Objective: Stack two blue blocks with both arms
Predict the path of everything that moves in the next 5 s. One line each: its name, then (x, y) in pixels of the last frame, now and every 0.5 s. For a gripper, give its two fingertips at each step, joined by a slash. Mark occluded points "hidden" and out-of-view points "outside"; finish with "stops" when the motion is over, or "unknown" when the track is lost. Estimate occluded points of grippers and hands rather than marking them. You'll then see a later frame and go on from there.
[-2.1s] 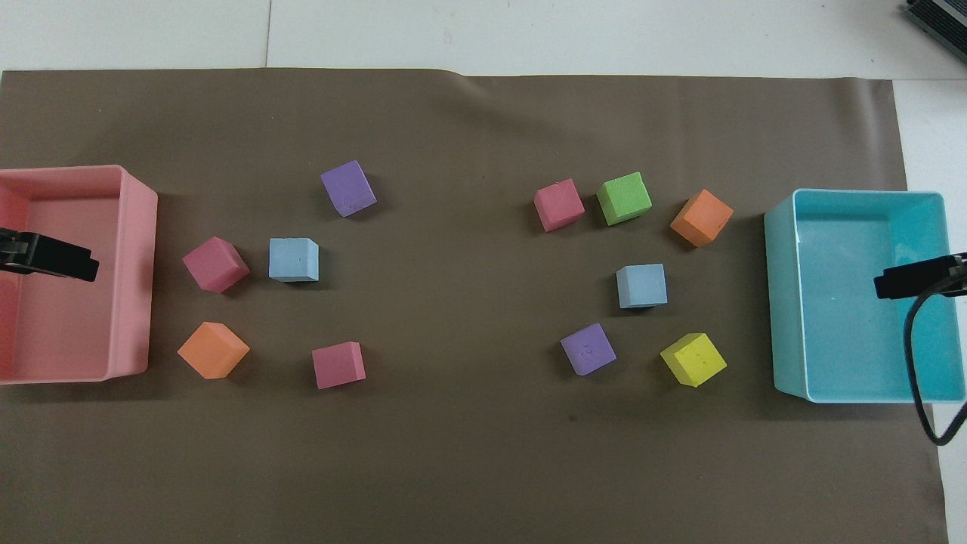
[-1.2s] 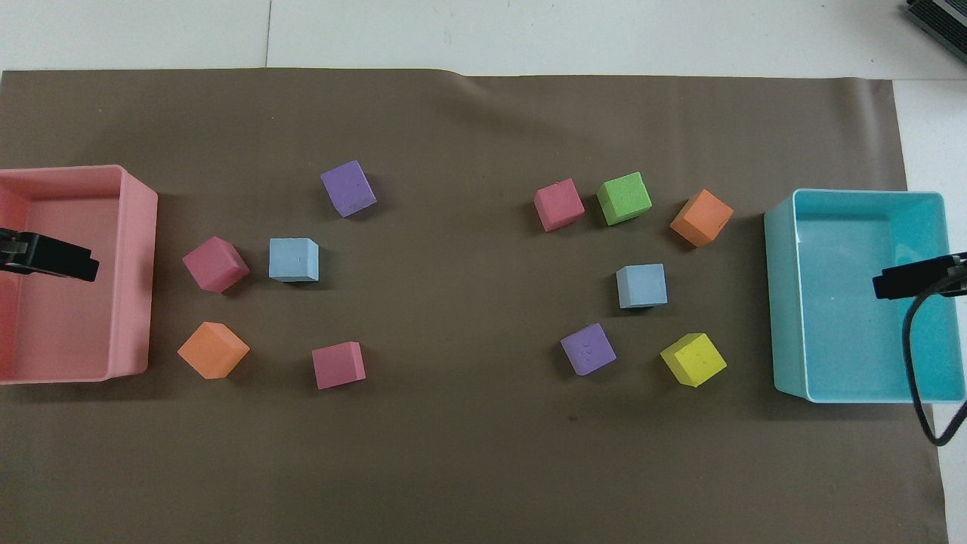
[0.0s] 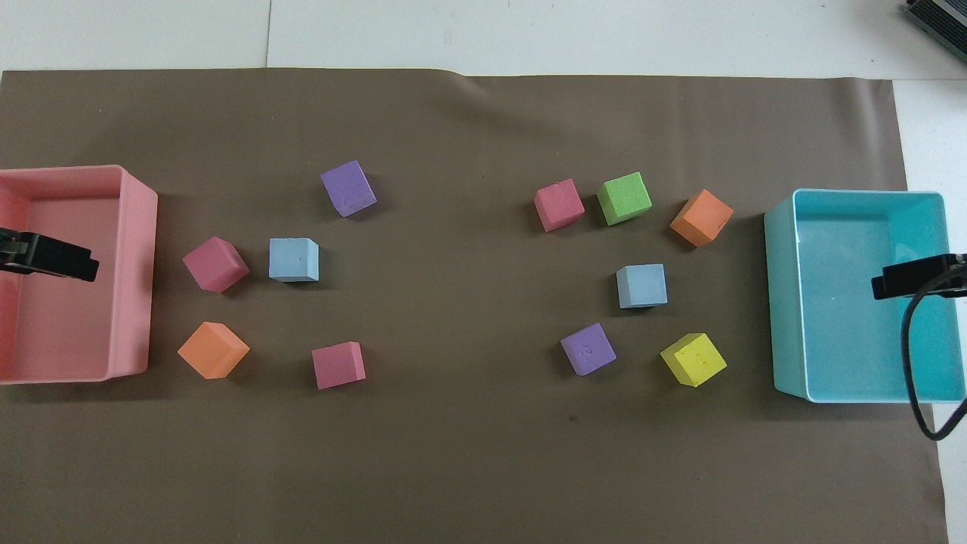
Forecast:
robot's right gripper: outside/(883, 288) outside/(882, 288) (950, 276)/(865, 280) (924, 269)/(843, 273) (914, 269)/(834, 275) (832, 257)/(758, 264) (722, 238)/(662, 245) (683, 267)/(629, 273) (675, 288)/(623, 291) (674, 296)/(623, 298) (674, 297)/(623, 299)

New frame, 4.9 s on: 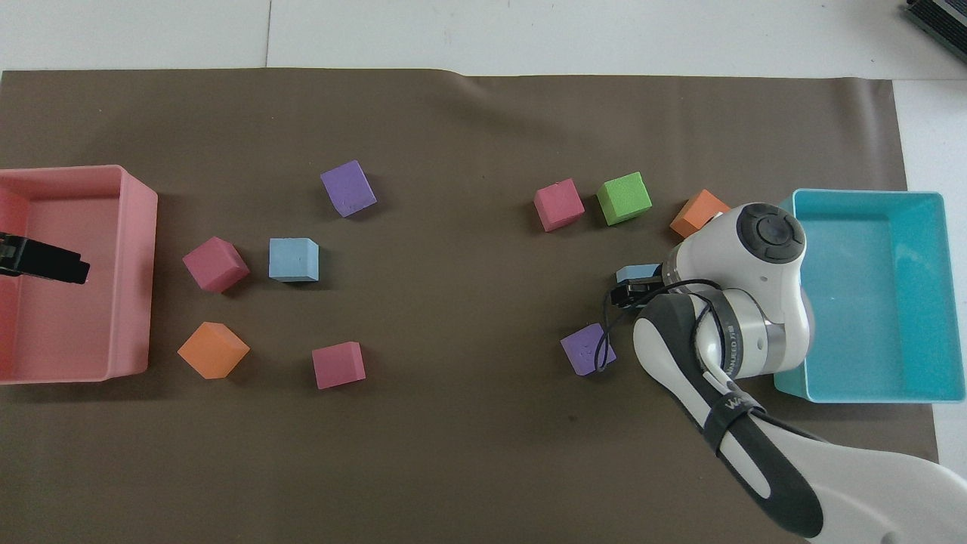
light blue block: (641, 286) (642, 286) (644, 285) (652, 266) (614, 252) (548, 242) hidden hidden hidden hidden hidden
robot's right gripper: (674, 297)/(623, 299) (668, 298)/(626, 300) (661, 298)/(631, 299) (670, 281)/(640, 282) (636, 268)/(604, 273) (568, 255)/(536, 257) (496, 263)/(465, 263) (484, 281)/(455, 281) (486, 289)/(457, 287) (484, 291)/(455, 289) (480, 294)/(451, 293)

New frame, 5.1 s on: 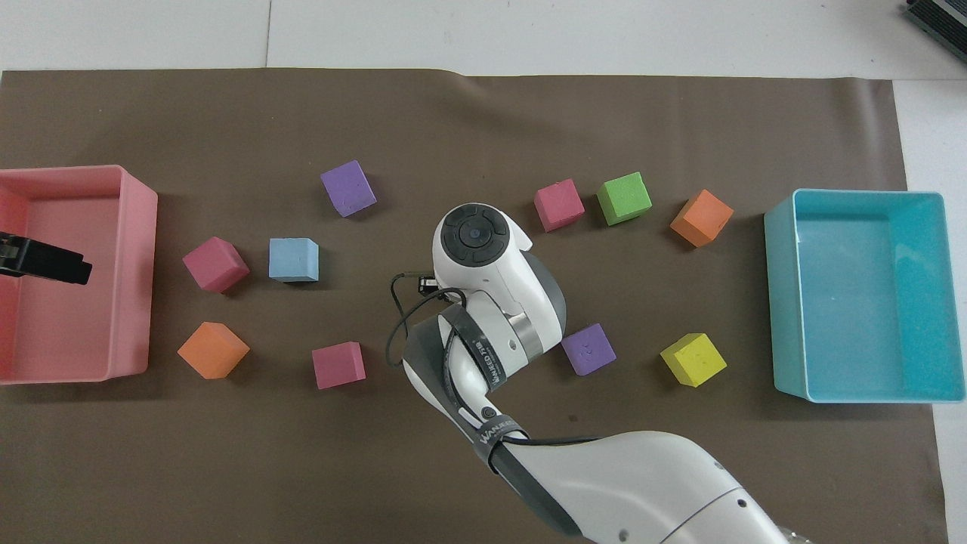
robot's left gripper: (78, 272)/outside (80, 271)/outside (80, 271)/outside (84, 267)/outside (155, 262)/(75, 239) (223, 253)/(154, 233) (279, 240)/(218, 228) (307, 245)/(250, 237) (314, 249)/(260, 243) (313, 254)/(259, 251) (314, 256)/(261, 253)
robot's right gripper: (480, 294)/(451, 293) (492, 294)/(439, 292) (501, 285)/(442, 284) (546, 246)/(488, 249) (541, 235)/(521, 235) (522, 246)/(521, 246) (518, 255)/(518, 255) (516, 266)/(515, 266) stops

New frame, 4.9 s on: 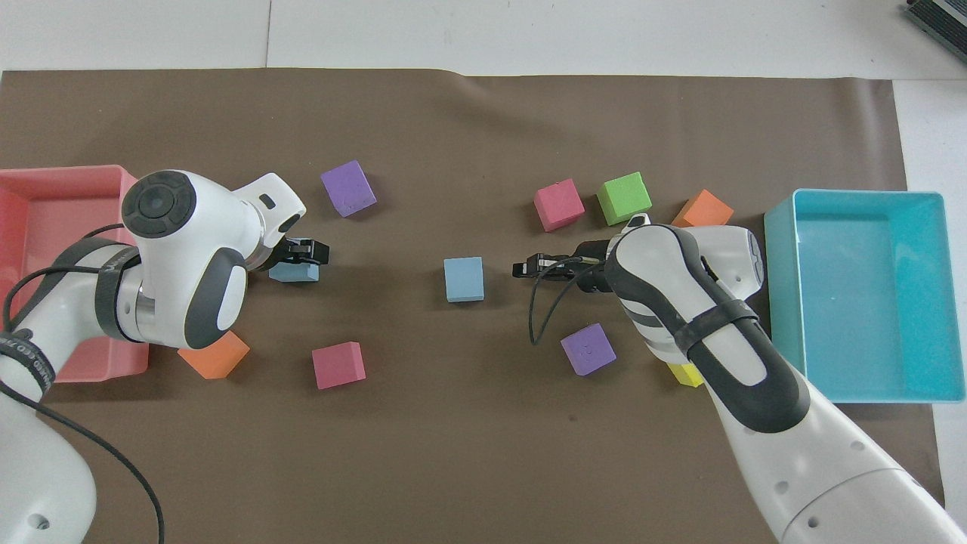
light blue block: (293, 260) (293, 260) (292, 258) (303, 251) (347, 245) (429, 265) (452, 269) (458, 271) stops
robot's left gripper: (314, 256)/(261, 253) (307, 256)/(273, 255) (306, 254)/(275, 254) (300, 241)/(266, 242) (363, 237)/(326, 240) (446, 257)/(410, 260) (465, 262)/(431, 266) (475, 258)/(442, 262) (479, 264)/(446, 268) stops

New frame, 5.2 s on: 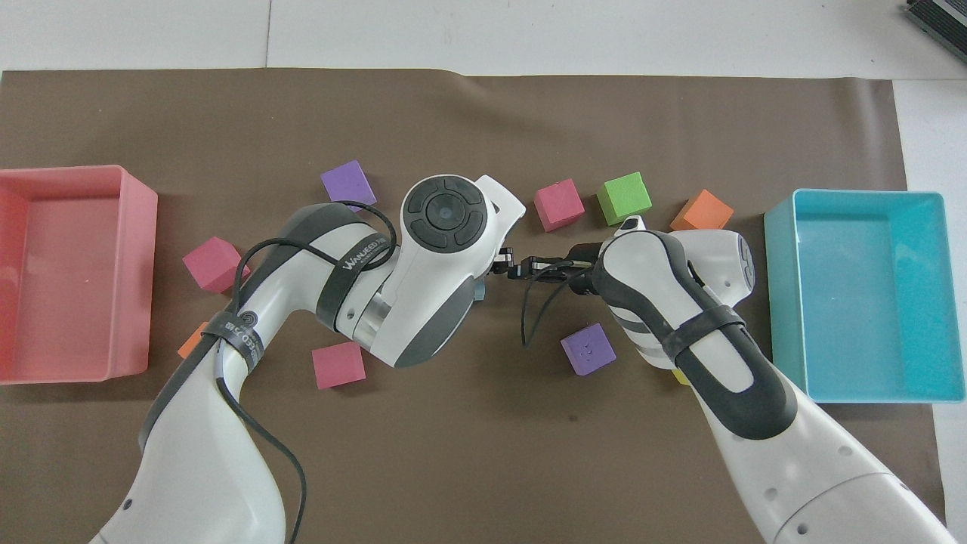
robot's left gripper: (478, 267)/(445, 270) (484, 266)/(440, 269) (491, 265)/(433, 269) (491, 257)/(431, 262) (471, 254)/(405, 260) (401, 246)/(331, 248) (332, 247)/(254, 248) (257, 269)/(176, 257) (171, 275)/(92, 255) (169, 276)/(91, 255) (156, 277)/(76, 258)
robot's right gripper: (511, 271)/(511, 271) (511, 271)/(511, 271) (511, 271)/(511, 271) (513, 266)/(513, 266) (541, 252)/(529, 252) (592, 243)/(550, 245) (675, 234)/(623, 241) (759, 250)/(700, 261) (834, 286)/(767, 299) (886, 300)/(816, 310) (896, 285)/(825, 293)

